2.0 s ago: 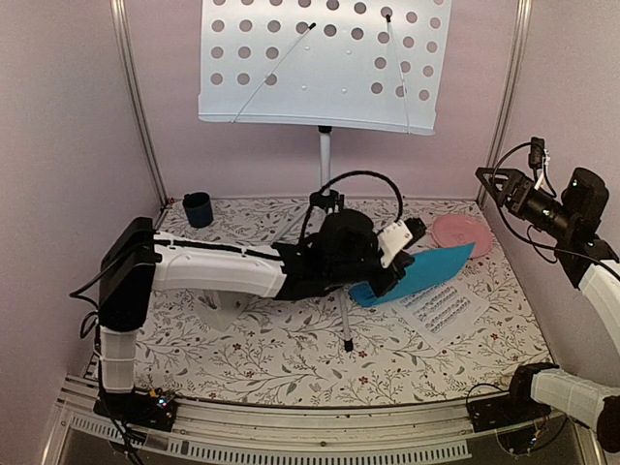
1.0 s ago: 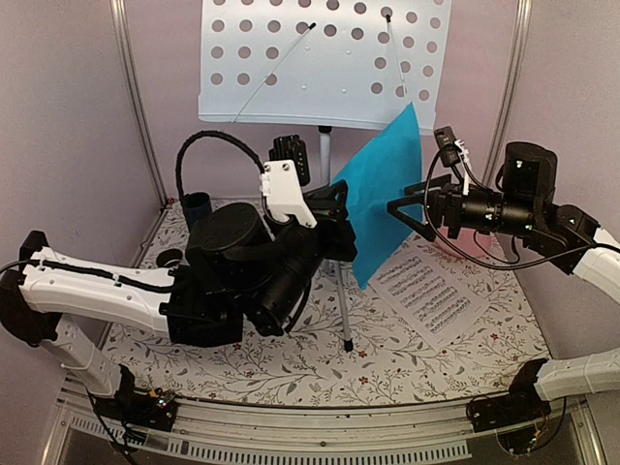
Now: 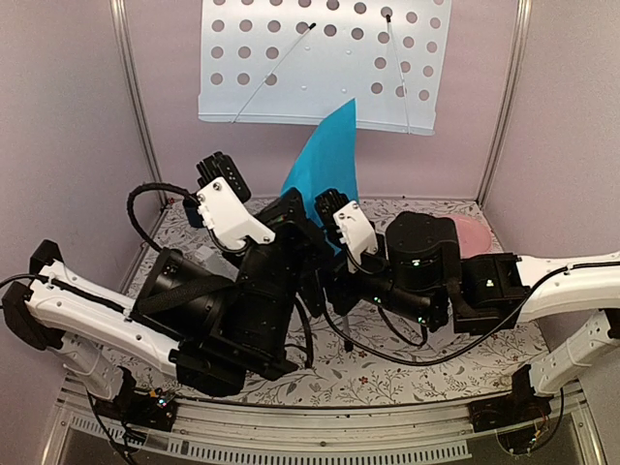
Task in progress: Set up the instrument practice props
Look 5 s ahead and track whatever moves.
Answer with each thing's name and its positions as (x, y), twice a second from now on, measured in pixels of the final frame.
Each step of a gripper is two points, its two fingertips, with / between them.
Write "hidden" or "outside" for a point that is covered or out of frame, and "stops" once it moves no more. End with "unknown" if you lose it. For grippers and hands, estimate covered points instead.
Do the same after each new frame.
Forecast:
blue sheet of music: (325, 186) (328, 222) (352, 245) (369, 238) (366, 223) (349, 213) (341, 214) (348, 196) (365, 165) (381, 129) (390, 93)
robot's left gripper: (295, 192)/(295, 192) (305, 202)/(305, 202) (285, 193)/(351, 189) (222, 144)/(265, 136) (235, 206)/(267, 210) (258, 222)/(272, 251) (278, 224)/(278, 231) (287, 198)/(287, 198) (301, 191)/(304, 199) (256, 104)/(270, 114) (259, 47)/(279, 54)
robot's right gripper: (282, 273)/(326, 238) (308, 249)/(334, 237) (339, 238)/(339, 238) (396, 212)/(397, 212) (391, 202)/(391, 201) (387, 189)/(387, 189) (385, 187)/(385, 186) (385, 192)/(387, 185) (389, 183)/(389, 183) (409, 119)/(409, 119) (430, 72)/(430, 72)

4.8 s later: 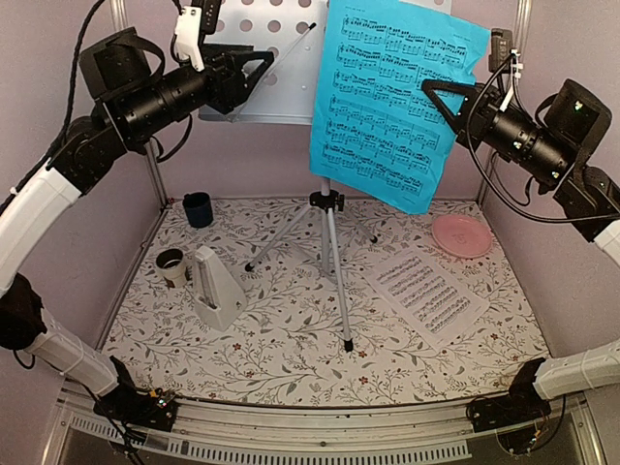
blue sheet of music: (390, 101) (389, 76) (389, 66) (384, 62) (371, 56) (343, 52) (313, 51) (299, 51) (285, 51) (270, 52) (265, 53)
white tripod music stand: (325, 160) (325, 160) (325, 160) (322, 160) (316, 161) (312, 161) stops
robot's left gripper: (252, 52)/(271, 58) (276, 50)/(293, 56) (279, 47)/(289, 50) (288, 53)/(289, 54) (286, 50)/(286, 50) (290, 53)/(291, 54) (283, 54)/(283, 55) stops
robot's right gripper: (425, 83)/(425, 83) (430, 56)/(430, 56) (430, 40)/(431, 40) (431, 31)/(431, 31) (423, 28)/(423, 28) (390, 11)/(390, 11) (357, 10)/(357, 10) (345, 11)/(345, 11) (329, 13)/(329, 12) (315, 15)/(316, 15) (308, 21)/(311, 12)

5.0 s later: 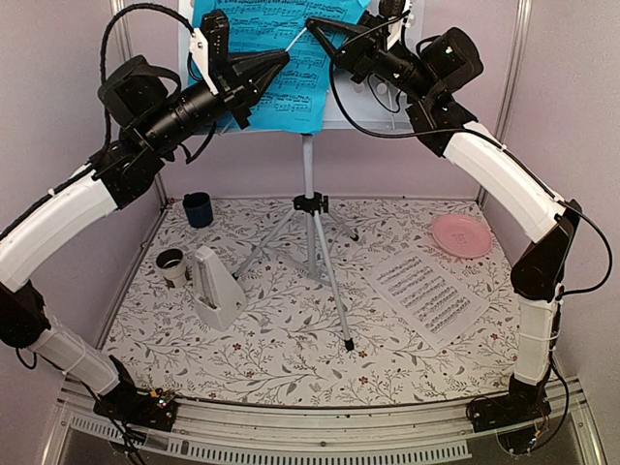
blue sheet of music: (265, 53) (265, 53) (265, 52) (265, 52) (265, 52) (269, 50) (265, 48) (256, 47) (252, 47) (256, 48) (257, 49)
robot's left gripper: (287, 57)/(287, 57) (276, 61)/(287, 73) (249, 60)/(264, 75) (195, 41)/(223, 57) (190, 18)/(221, 35) (230, 29)/(230, 29) (216, 29)/(216, 29) (205, 27)/(205, 27) (197, 16)/(203, 18) (166, 21)/(196, 31) (144, 43)/(172, 45)
robot's right gripper: (308, 21)/(311, 12) (309, 17)/(315, 6) (308, 17)/(315, 7) (306, 20)/(313, 9) (306, 19)/(314, 8) (306, 13)/(317, 3) (310, 6)/outside (311, 16)/(329, 6) (308, 43)/(323, 32) (317, 47)/(334, 34) (343, 54)/(363, 39)

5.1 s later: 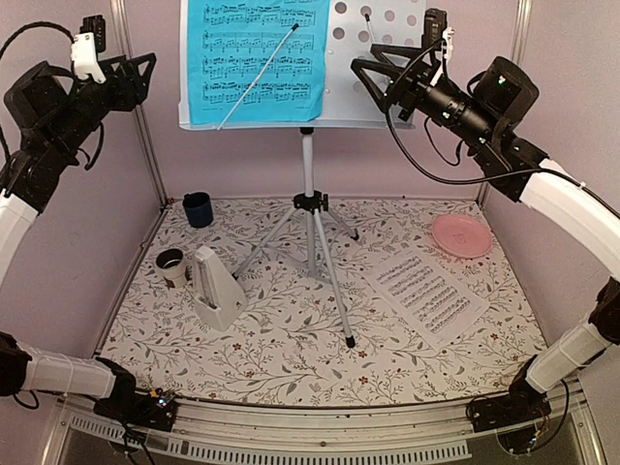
white tripod music stand: (308, 161) (308, 161) (308, 161) (309, 161) (313, 159) (314, 159) (314, 159) (315, 154) (314, 151) stops
robot's left gripper: (129, 60)/(156, 58) (163, 141)/(182, 140) (224, 199)/(237, 205) (255, 227)/(265, 235) (263, 234)/(267, 238) (261, 221)/(269, 230) (262, 230)/(269, 241) (272, 229)/(279, 237) (272, 211)/(284, 223) (254, 182)/(274, 198) (249, 171)/(272, 187)
robot's right gripper: (355, 63)/(374, 49) (382, 124)/(397, 112) (358, 215)/(371, 209) (334, 273)/(347, 268) (324, 292)/(336, 288) (321, 288)/(332, 285) (321, 288)/(332, 285) (316, 273)/(328, 270) (308, 257)/(324, 253) (350, 236)/(371, 236) (354, 277)/(380, 269)

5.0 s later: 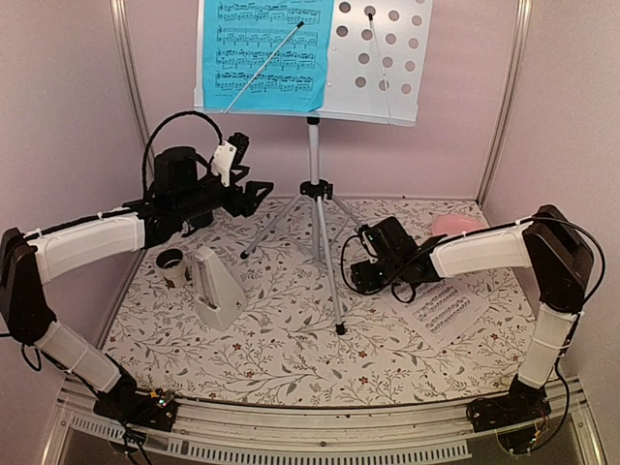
white sheet of music: (426, 295) (427, 296) (431, 298) (438, 299) (420, 289) (418, 288) (418, 288) (418, 288) (418, 287) (418, 286) (432, 254)
robot's left gripper: (249, 171)/(272, 187) (250, 172)/(273, 188) (249, 170)/(272, 187) (243, 164)/(267, 180) (251, 172)/(271, 196) (305, 227)/(312, 265) (309, 243)/(321, 274) (314, 233)/(327, 265) (314, 232)/(327, 264) (315, 229)/(328, 262) (322, 206)/(335, 242)
robot's right gripper: (353, 278)/(379, 270) (357, 281)/(377, 271) (372, 276)/(380, 271) (384, 274)/(384, 274) (376, 238)/(377, 238) (381, 232)/(391, 225) (439, 252)/(457, 258) (475, 270)/(494, 291) (469, 282)/(481, 298) (472, 284)/(472, 285) (469, 214)/(470, 214)

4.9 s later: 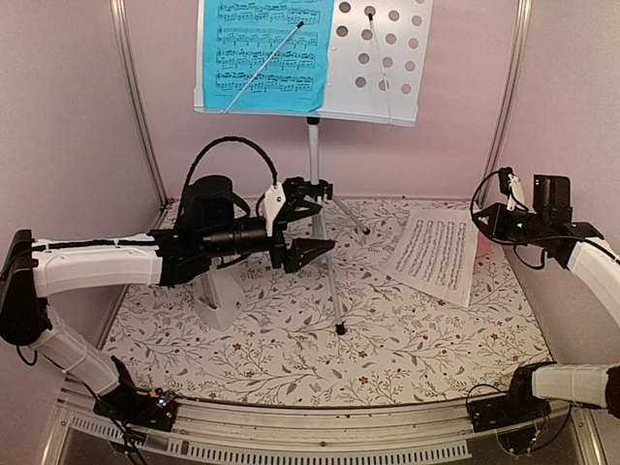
white sheet of music: (434, 254) (421, 254) (400, 277) (401, 276) (399, 272) (385, 226) (329, 93) (285, 46) (292, 37) (308, 33) (334, 31)
robot's left gripper: (321, 210)/(333, 245) (338, 197)/(346, 236) (366, 218)/(366, 253) (359, 227)/(357, 266) (378, 245)/(376, 258) (352, 221)/(352, 221) (287, 76)/(287, 76) (239, 26)/(239, 26) (246, 14)/(246, 14) (259, 9)/(259, 9) (298, 13)/(298, 13)
robot's right gripper: (474, 218)/(474, 218) (442, 213)/(442, 213) (420, 227)/(420, 227) (413, 226)/(413, 226) (417, 221)/(417, 221) (439, 148)/(459, 131) (399, 86)/(422, 85) (383, 51)/(402, 52) (373, 44)/(388, 46) (372, 48)/(372, 48) (367, 48)/(368, 48)

